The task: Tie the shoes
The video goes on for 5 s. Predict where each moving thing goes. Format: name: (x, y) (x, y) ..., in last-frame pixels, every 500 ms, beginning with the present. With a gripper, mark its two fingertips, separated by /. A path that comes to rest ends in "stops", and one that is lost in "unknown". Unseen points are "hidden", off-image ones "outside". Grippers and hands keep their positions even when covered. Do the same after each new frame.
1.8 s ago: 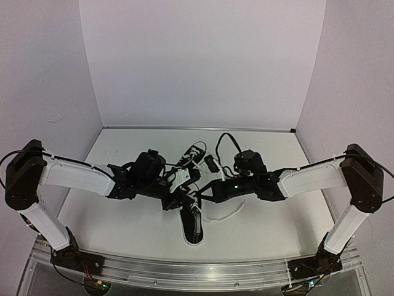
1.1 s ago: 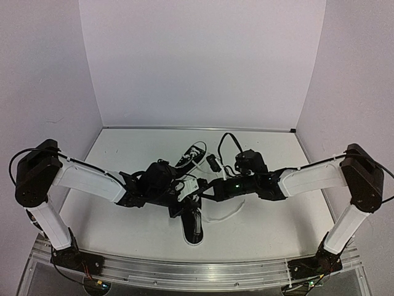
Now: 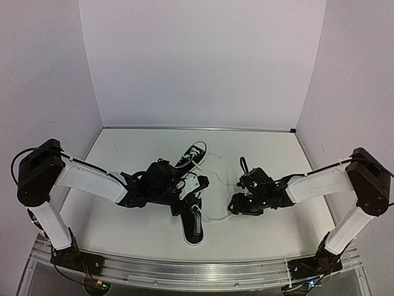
white shoelace: (207, 211) (205, 210) (193, 197) (189, 194) (191, 199) (191, 202) (189, 203) stops
left gripper: (198, 203)/(197, 204) (198, 202)/(197, 204) (196, 206)/(195, 208) (195, 208)/(194, 209) (195, 208)/(194, 210) (190, 203)/(190, 204) (180, 193)/(183, 195) (171, 184)/(176, 186) (163, 201)/(167, 205) (171, 206)/(173, 208) (168, 195)/(169, 196)
right gripper: (228, 208)/(233, 213) (225, 205)/(227, 208) (186, 169)/(187, 171) (171, 167)/(172, 169) (186, 184)/(187, 186) (196, 193)/(197, 195) (196, 195)/(197, 197) (196, 198)/(196, 200) stops

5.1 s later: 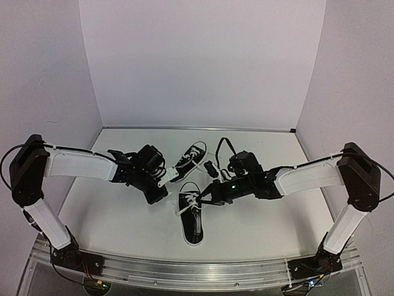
white shoelace: (188, 203) (188, 203) (188, 204) (191, 208) (198, 210) stops
left gripper: (167, 192)/(168, 194) (159, 184)/(160, 185) (168, 223)/(169, 225) (213, 240)/(215, 242) (227, 224)/(232, 230) (162, 181)/(175, 192) (165, 193)/(169, 196) (173, 194)/(175, 196) (181, 195)/(182, 197) (186, 195)/(187, 197) (183, 198)/(183, 200)
right gripper: (196, 199)/(196, 200) (197, 198)/(197, 200) (198, 196)/(199, 198) (200, 194)/(201, 196) (200, 193)/(201, 195) (186, 194)/(183, 201) (173, 202)/(174, 206) (179, 201)/(181, 205) (188, 200)/(189, 204) (192, 201)/(195, 205) (194, 201)/(196, 203)

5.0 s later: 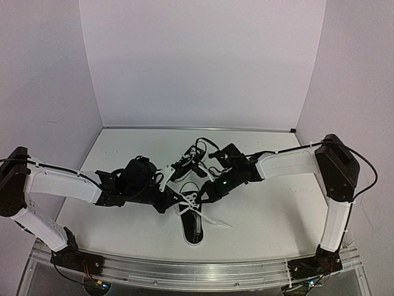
left gripper: (182, 198)/(182, 200) (178, 206)/(178, 208) (183, 196)/(187, 200) (190, 206)/(193, 209) (193, 210)/(195, 213) (193, 209)/(195, 212) (194, 208)/(196, 211) (194, 207)/(196, 209) (196, 204)/(197, 207) stops

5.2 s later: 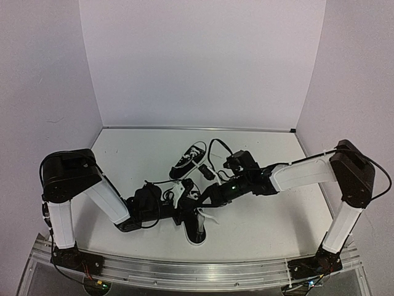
left gripper: (198, 203)/(198, 205) (198, 203)/(198, 205) (198, 203)/(198, 205) (198, 203)/(198, 205) (198, 203)/(198, 207) (194, 200)/(195, 204) (189, 195)/(191, 199) (192, 192)/(194, 197) (190, 199)/(192, 203) (186, 199)/(188, 211) (189, 197)/(192, 207)
right gripper: (195, 204)/(195, 206) (198, 195)/(199, 197) (200, 201)/(201, 204) (200, 203)/(201, 206) (200, 204)/(201, 206) (200, 203)/(200, 205) stops

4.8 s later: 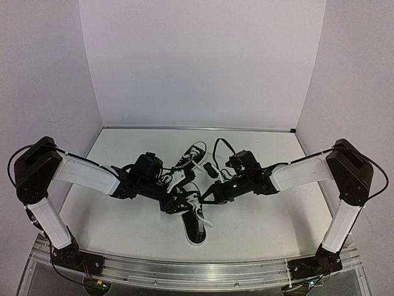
left gripper: (190, 196)/(193, 207) (189, 198)/(191, 206) (183, 202)/(185, 205) (180, 202)/(182, 205) (178, 201)/(181, 205) (176, 200)/(180, 206) (175, 185)/(181, 196) (190, 202)/(194, 208) (193, 208)/(196, 210) (192, 208)/(194, 210) (190, 206)/(193, 209)
right gripper: (199, 201)/(199, 203) (199, 200)/(200, 202) (206, 201)/(207, 203) (212, 204)/(212, 206) (211, 207)/(212, 210) (211, 211)/(212, 213) (215, 201)/(216, 204) (210, 199)/(211, 202) (206, 204)/(209, 208) (205, 207)/(208, 212) (203, 206)/(207, 211)

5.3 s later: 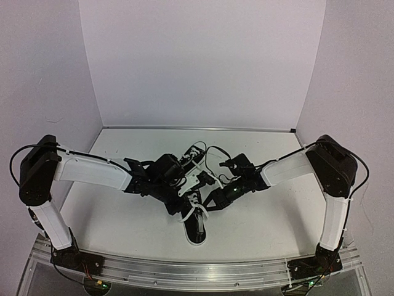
left gripper: (190, 205)/(192, 208) (185, 197)/(188, 199) (172, 208)/(174, 210) (177, 203)/(181, 213) (184, 198)/(187, 205) (186, 201)/(188, 203) (182, 200)/(184, 202) (179, 199)/(181, 201) (180, 196)/(182, 199) (182, 184)/(186, 189) (177, 168)/(184, 174)
right gripper: (202, 205)/(206, 210) (202, 205)/(206, 210) (202, 205)/(205, 210) (201, 203)/(204, 207) (202, 203)/(205, 207) (203, 204)/(206, 207) (206, 204)/(208, 207) (209, 205)/(211, 207) (207, 203)/(209, 206) (204, 190)/(206, 194) (209, 170)/(211, 173)

